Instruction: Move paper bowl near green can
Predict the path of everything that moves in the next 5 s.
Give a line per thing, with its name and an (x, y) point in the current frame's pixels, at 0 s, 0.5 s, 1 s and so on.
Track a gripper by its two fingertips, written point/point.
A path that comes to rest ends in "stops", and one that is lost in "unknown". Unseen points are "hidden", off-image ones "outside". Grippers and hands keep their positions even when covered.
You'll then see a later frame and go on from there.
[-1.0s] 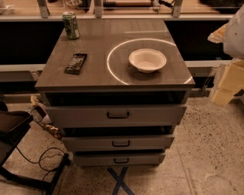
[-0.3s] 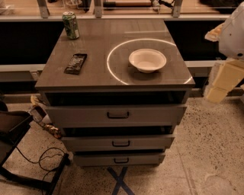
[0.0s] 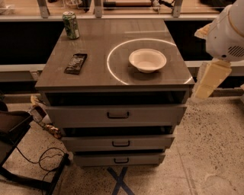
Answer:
white paper bowl: (148, 61) (148, 61) (148, 61) (148, 61) (148, 61) (148, 60) (149, 59) (150, 57) (151, 57) (153, 51) (156, 35)
robot gripper: (196, 35)/(194, 100) (183, 36)/(181, 97) (173, 34)/(170, 93) (167, 33)/(162, 89) (163, 35)/(158, 88) (159, 46)/(155, 82) (155, 55)/(153, 78) (152, 63)/(151, 73) (151, 66)/(151, 71) (154, 58)/(154, 63) (158, 41)/(158, 46)

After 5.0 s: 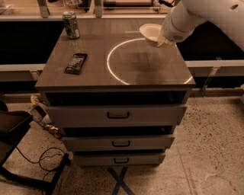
white paper bowl: (156, 35) (146, 20) (130, 11) (123, 10) (117, 13) (113, 18) (108, 20) (98, 22) (90, 26) (87, 33) (87, 34)
robot gripper: (158, 41)/(158, 46) (149, 27)/(150, 31) (135, 18)/(136, 22) (128, 17)/(129, 21) (122, 20)/(123, 24) (118, 25)/(119, 28) (112, 27)/(114, 30) (104, 29)/(105, 32) (96, 32)/(98, 35) (93, 37)/(95, 41) (94, 39)/(96, 43)

